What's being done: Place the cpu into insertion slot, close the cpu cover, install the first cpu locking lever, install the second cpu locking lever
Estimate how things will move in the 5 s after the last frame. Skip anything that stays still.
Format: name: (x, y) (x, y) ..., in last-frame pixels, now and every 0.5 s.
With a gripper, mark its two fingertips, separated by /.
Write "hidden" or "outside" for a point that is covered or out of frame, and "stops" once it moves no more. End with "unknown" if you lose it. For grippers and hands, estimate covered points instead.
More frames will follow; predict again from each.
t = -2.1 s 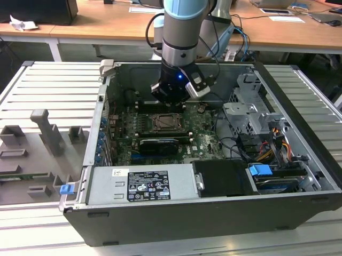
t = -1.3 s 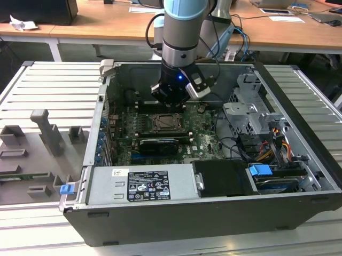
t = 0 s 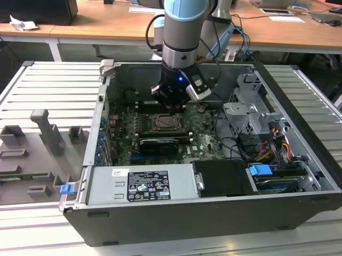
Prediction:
gripper: (173, 115)/(173, 115) (173, 115)/(173, 115) (173, 108)/(173, 108) (173, 109)/(173, 109) (173, 110)/(173, 110) (173, 111)/(173, 111) (174, 111)/(173, 111) stops

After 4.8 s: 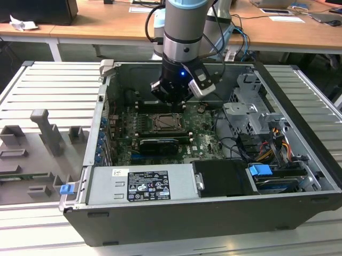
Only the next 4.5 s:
gripper: (174, 113)/(174, 113) (174, 114)/(174, 114) (174, 115)/(174, 115) (174, 115)/(174, 115) (175, 114)/(174, 114) (175, 117)/(175, 117) (175, 119)/(175, 119) (174, 121)/(174, 121) (173, 121)/(173, 121) (170, 121)/(170, 122)

